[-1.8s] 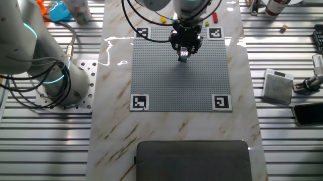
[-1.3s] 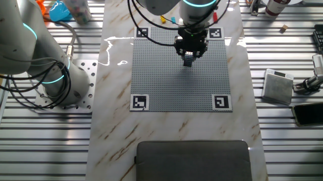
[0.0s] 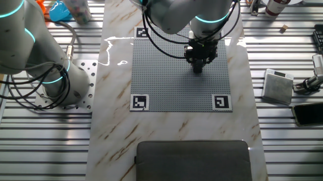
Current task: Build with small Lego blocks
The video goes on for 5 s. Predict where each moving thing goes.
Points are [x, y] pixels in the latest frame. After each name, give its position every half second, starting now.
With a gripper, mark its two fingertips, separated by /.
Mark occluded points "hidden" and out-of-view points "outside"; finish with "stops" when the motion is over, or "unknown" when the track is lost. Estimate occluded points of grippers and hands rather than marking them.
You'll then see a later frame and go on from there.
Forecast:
gripper: [194, 65]/[201, 65] [194, 64]/[200, 64] [193, 65]/[200, 64] [193, 64]/[200, 64] [194, 64]/[202, 64] [193, 64]/[203, 64] [191, 64]/[205, 63] [191, 64]/[205, 63] [191, 62]/[206, 62] [198, 61]/[205, 62] [203, 61]/[203, 61]

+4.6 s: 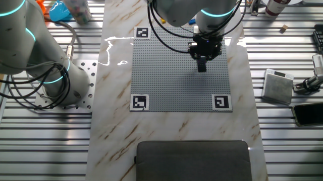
gripper: [198, 61]/[205, 62] [203, 61]/[203, 61] [207, 61]/[207, 61] [207, 63]/[207, 63] [206, 64]/[206, 64] [206, 64]/[206, 64] [205, 64]/[205, 64] [204, 60]/[204, 60] [203, 59]/[203, 59] stops

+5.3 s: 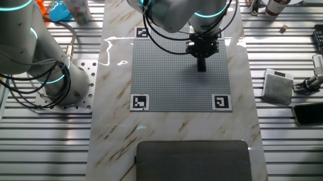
gripper: [201, 59]/[201, 59] [202, 59]/[202, 59] [203, 58]/[203, 58] [202, 61]/[202, 61] [200, 64]/[200, 64] [200, 65]/[200, 65] [200, 65]/[200, 65] [200, 65]/[200, 65] [200, 65]/[200, 65] [200, 65]/[200, 65] [200, 61]/[200, 61]

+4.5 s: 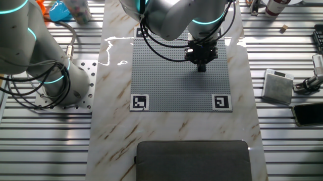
gripper: [200, 65]/[200, 65] [200, 61]/[200, 61] [201, 59]/[201, 59] [200, 58]/[200, 58] [199, 58]/[199, 58] [199, 58]/[199, 58] [198, 55]/[198, 55] [196, 42]/[196, 42] [194, 27]/[194, 27] [194, 23]/[194, 23] [193, 24]/[193, 24]

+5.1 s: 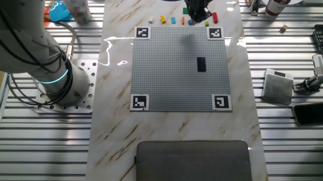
gripper: [193, 24]/[193, 24] [193, 27]/[193, 27] [193, 27]/[193, 27] [193, 24]/[193, 24] [194, 17]/[194, 17] [190, 14]/[197, 20] [188, 14]/[197, 23] [189, 16]/[194, 22] [189, 16]/[194, 22] [190, 18]/[194, 22] [191, 19]/[193, 22]

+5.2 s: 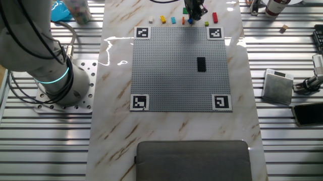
dark blue Lego brick: [193, 20] [193, 19] [194, 20] [195, 28] [194, 33] [194, 34] [195, 33] [196, 38] [199, 57] [197, 54] [196, 51]
gripper: [191, 18]/[193, 21] [192, 17]/[194, 19] [194, 22]/[196, 23] [193, 30]/[196, 32] [193, 33]/[196, 34] [193, 33]/[196, 34] [193, 32]/[195, 34] [196, 43]/[198, 45] [198, 59]/[200, 61] [196, 52]/[198, 54] [195, 50]/[197, 52]

